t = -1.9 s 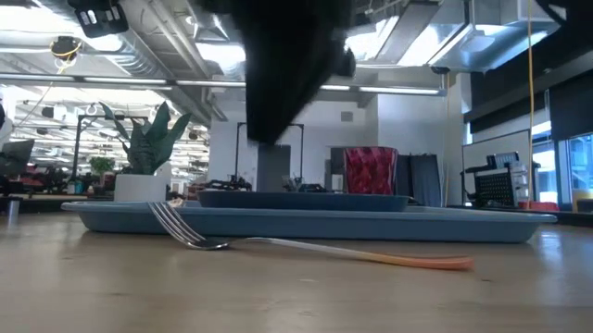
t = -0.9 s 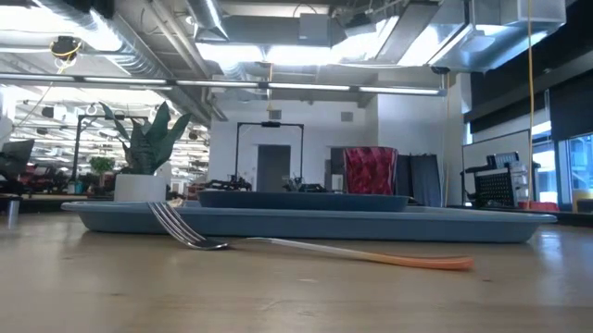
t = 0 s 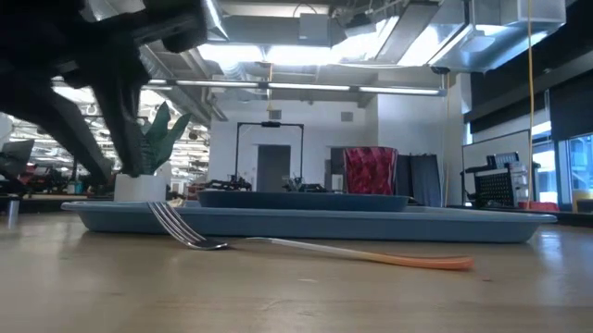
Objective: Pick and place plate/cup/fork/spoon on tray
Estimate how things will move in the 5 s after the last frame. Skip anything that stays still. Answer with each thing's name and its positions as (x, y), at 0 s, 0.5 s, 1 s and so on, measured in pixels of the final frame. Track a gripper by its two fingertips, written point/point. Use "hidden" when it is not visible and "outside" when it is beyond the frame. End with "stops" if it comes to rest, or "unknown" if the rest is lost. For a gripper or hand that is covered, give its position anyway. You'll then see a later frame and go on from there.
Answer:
fork with orange handle: (310, 246) (310, 246) (314, 246) (316, 246) (319, 247) (327, 248) (325, 238) (327, 234) (306, 231) (279, 230) (281, 215)
robot's left gripper: (131, 174)/(114, 182) (151, 179)/(134, 186) (145, 202)/(130, 208) (154, 189)/(139, 197) (171, 194)/(156, 201) (170, 199)/(155, 206) (186, 211)/(171, 218) (181, 218)/(177, 220) (166, 189)/(166, 189) (99, 180)/(98, 180) (142, 157)/(142, 157)

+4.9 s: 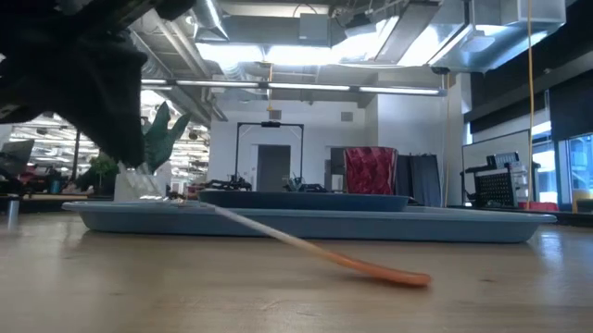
fork with orange handle: (276, 233) (300, 141) (319, 57) (323, 11) hidden hidden hidden hidden hidden hidden hidden
robot's left gripper: (133, 164)/(133, 164) (185, 83)/(185, 83) (207, 8)/(207, 8) outside outside outside outside outside outside outside outside

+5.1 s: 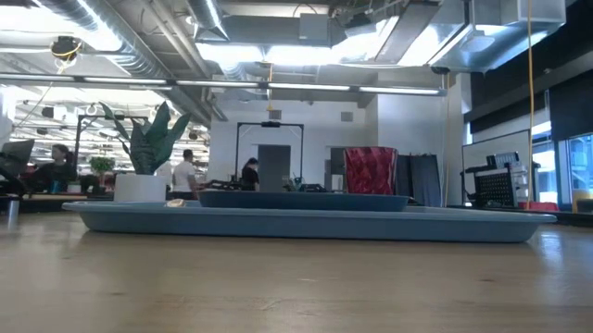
fork with orange handle: hidden hidden (324, 6) (282, 37) (229, 76) (181, 128) (189, 151) (193, 170) (194, 186) (197, 194) (196, 201)
robot's right gripper: outside outside outside outside (213, 54)/(213, 54) (172, 101)/(172, 101) (196, 136)/(196, 136) (193, 151)/(193, 151) (199, 173)/(199, 173) (203, 175)/(203, 175) (196, 195)/(198, 196)

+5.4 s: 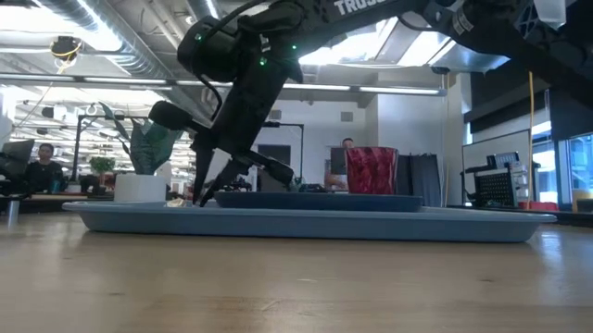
robot's left gripper: outside outside outside (184, 92)/(184, 92) (201, 130)/(198, 130) (197, 184)/(192, 185) (198, 194)/(192, 195) (197, 204)/(192, 205) (200, 207)/(199, 207) (201, 206)/(201, 206) (210, 188)/(209, 188)
robot's right gripper: (193, 191)/(199, 194) (184, 109)/(190, 113) outside outside outside outside outside stops

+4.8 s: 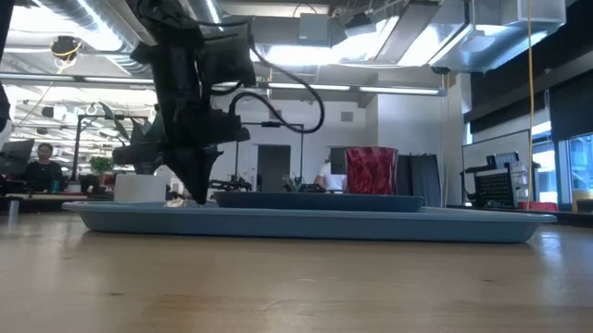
light blue tray: (309, 222) (309, 222) (309, 222) (309, 222) (309, 222) (309, 222) (309, 222) (309, 222) (310, 222) (317, 222) (323, 222)
robot's left gripper: (201, 202)/(201, 202) (219, 181)/(218, 182) (219, 181)/(216, 183) (201, 196)/(197, 197) (197, 202)/(193, 203) (205, 201)/(200, 202) (204, 203)/(199, 204) (202, 202)/(197, 203) (194, 210)/(190, 210) (200, 216)/(199, 216) (211, 212)/(211, 212)

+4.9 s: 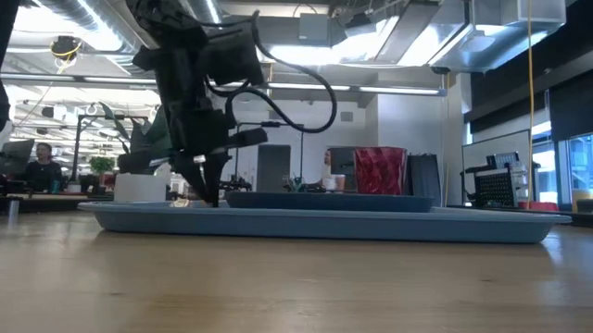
robot's left gripper: (213, 211)/(213, 211) (206, 218)/(201, 220) (213, 209)/(207, 211) (224, 174)/(219, 177) (217, 143)/(213, 145) (202, 168)/(202, 168) (199, 190)/(199, 190) (209, 175)/(209, 175) (227, 95)/(227, 95) (155, 115)/(155, 115) (143, 169)/(143, 169)
robot's right gripper: outside outside outside outside outside outside outside outside outside outside (461, 80)/(461, 81)

